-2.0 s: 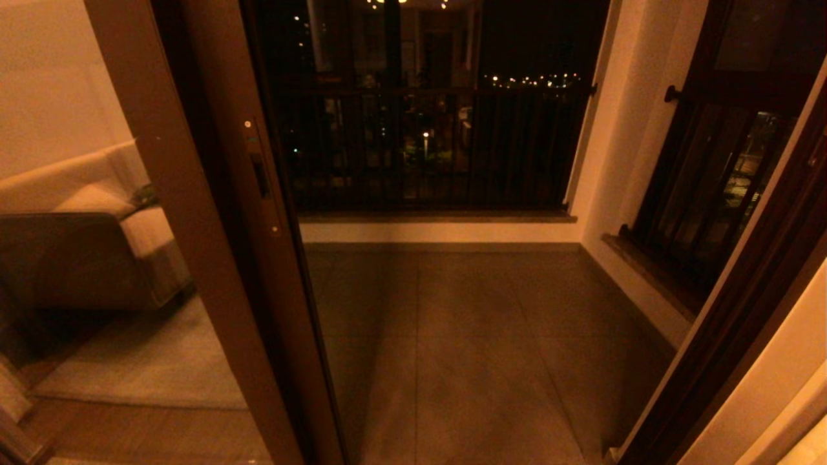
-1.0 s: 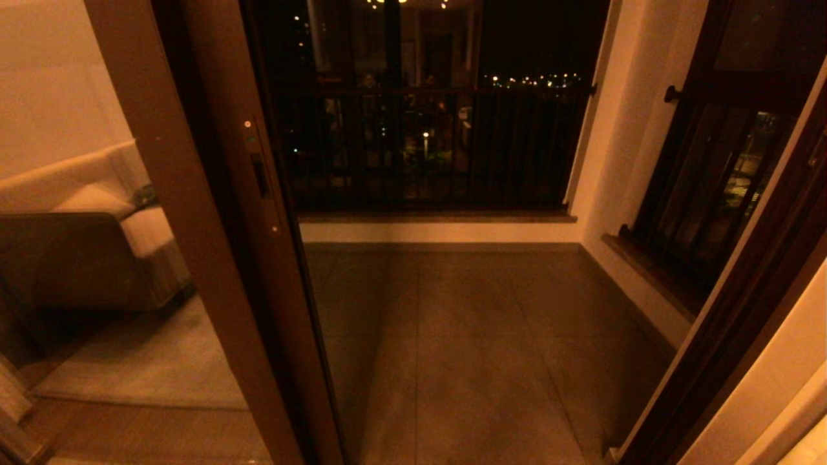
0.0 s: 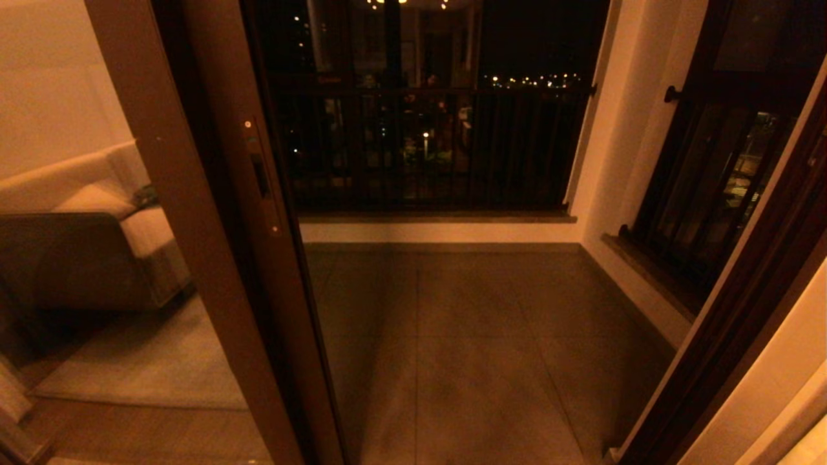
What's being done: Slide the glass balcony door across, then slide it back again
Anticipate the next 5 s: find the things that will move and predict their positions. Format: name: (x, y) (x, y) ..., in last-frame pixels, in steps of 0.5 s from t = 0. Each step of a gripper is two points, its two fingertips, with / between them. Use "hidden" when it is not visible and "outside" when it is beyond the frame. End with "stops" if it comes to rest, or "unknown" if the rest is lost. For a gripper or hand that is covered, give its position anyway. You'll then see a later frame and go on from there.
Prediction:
robot's left gripper: outside (63, 152)/(65, 152) (254, 132)/(257, 132) (289, 186)/(305, 185) (259, 164)/(306, 162) (262, 165)/(318, 165) (262, 168)/(320, 169) (268, 167)/(327, 167) (275, 162)/(333, 163) (286, 163)/(344, 164) (297, 163)/(355, 165)

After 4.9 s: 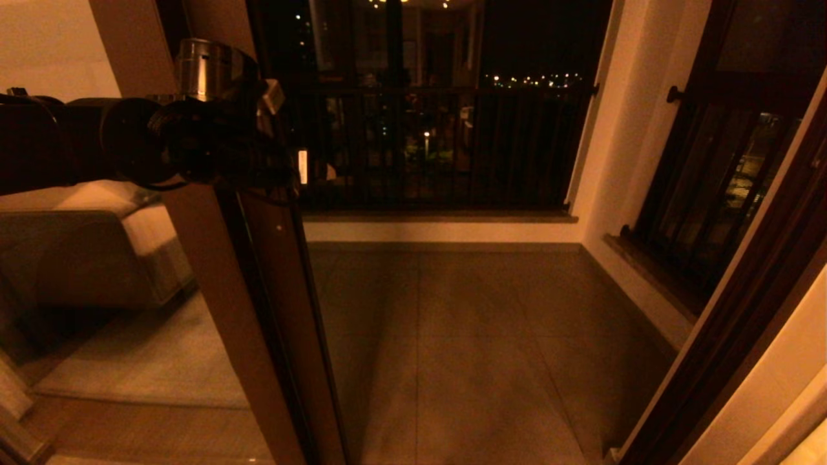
sliding glass door: (243, 230) (249, 230) (260, 230) (268, 230) (276, 230) (284, 230) (293, 230) (302, 230) (305, 230) (311, 230) (319, 230)
robot's left gripper: (296, 163)/(354, 165) (305, 164)/(364, 167) (316, 166)/(376, 170) (331, 168)/(391, 175) (345, 165)/(406, 172) (359, 163)/(420, 172) (373, 162)/(436, 172) (385, 168)/(448, 181) (395, 166)/(458, 179) (408, 168)/(473, 182) (419, 173)/(484, 190)

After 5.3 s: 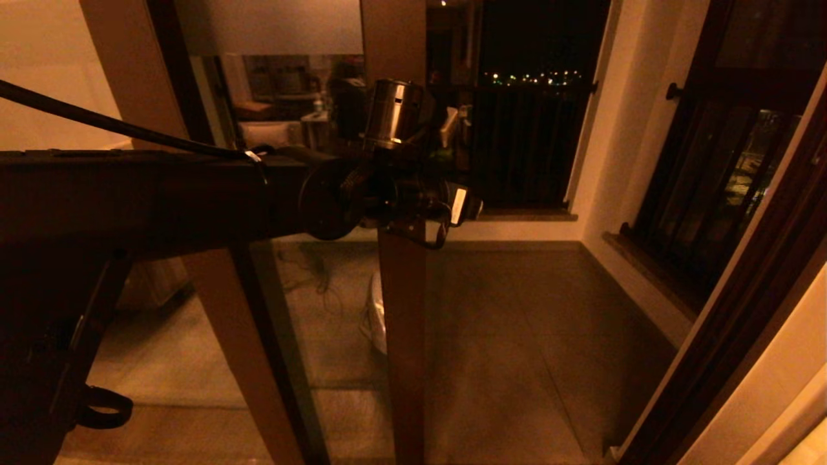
robot's left gripper: (424, 175)/(489, 193) (433, 163)/(498, 180) (443, 169)/(509, 187) (433, 163)/(502, 181) (403, 144)/(476, 158) (381, 147)/(446, 158) (388, 156)/(451, 165) (417, 157)/(486, 168) (421, 158)/(490, 169) (427, 164)/(492, 175) (423, 166)/(486, 177)

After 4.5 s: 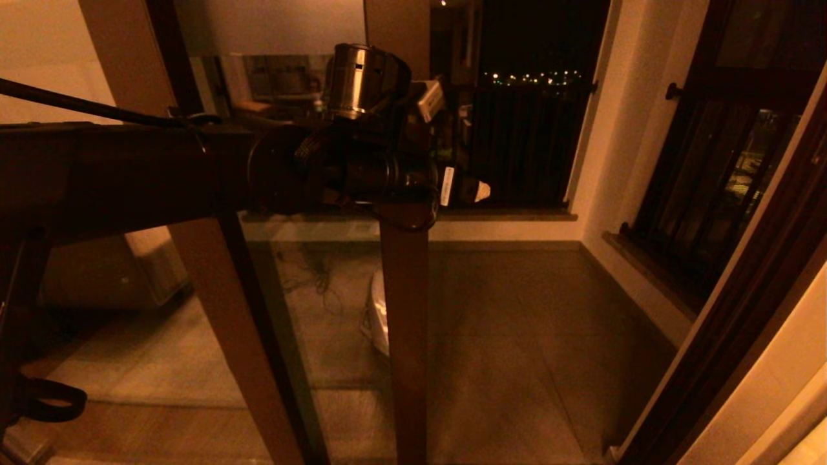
sliding glass door: (327, 230) (327, 230) (327, 230) (327, 230) (328, 230) (329, 230) (332, 230) (340, 230) (347, 230) stops
robot's left gripper: (428, 164)/(493, 175) (423, 166)/(486, 177) (423, 164)/(484, 174) (425, 166)/(486, 176) (429, 168)/(490, 178) (438, 170)/(500, 181) (444, 171)/(507, 183) (457, 168)/(521, 181) (466, 172)/(531, 186) (474, 163)/(544, 177) (406, 188)/(482, 202)

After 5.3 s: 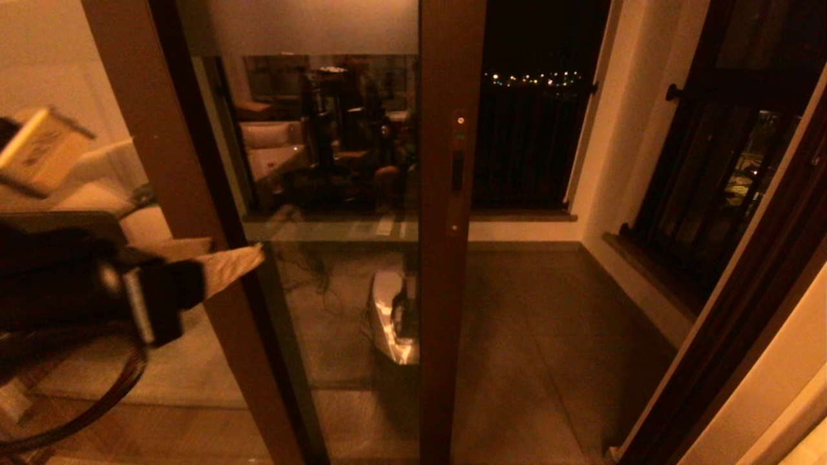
robot's left gripper: (246, 217)/(296, 227) outside outside outside outside stops
robot's right gripper: outside outside outside outside outside outside (620, 118)/(622, 118) (506, 178)/(508, 177) (470, 196)/(472, 195) (470, 177)/(473, 177) (469, 169)/(471, 168)

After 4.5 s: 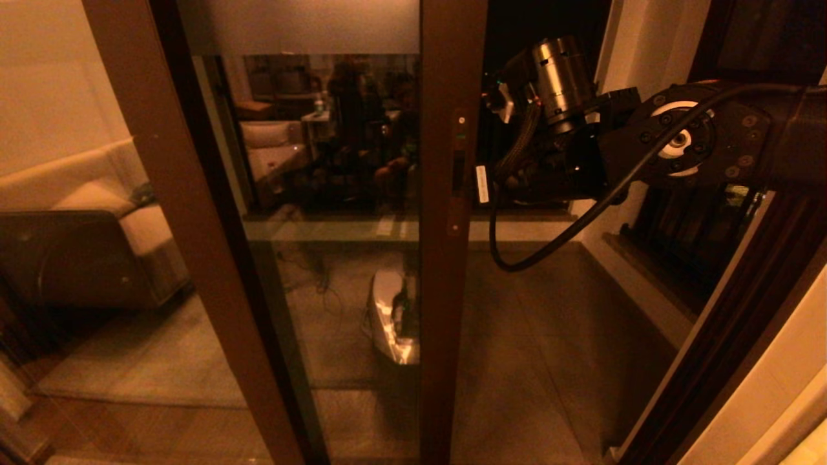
sliding glass door: (350, 230) (350, 230) (350, 230) (351, 230) (352, 230) (353, 230) (356, 230) (362, 230) (368, 230) (375, 230) (383, 230)
robot's right gripper: (471, 177)/(473, 177) (469, 168)/(471, 168) (473, 167)/(475, 167) (482, 165)/(485, 165) (488, 164)/(490, 164) (496, 162)/(498, 162) (502, 162)/(504, 162) (511, 159)/(513, 159) (520, 160)/(522, 160) (533, 166)/(535, 166) (549, 167)/(551, 167)

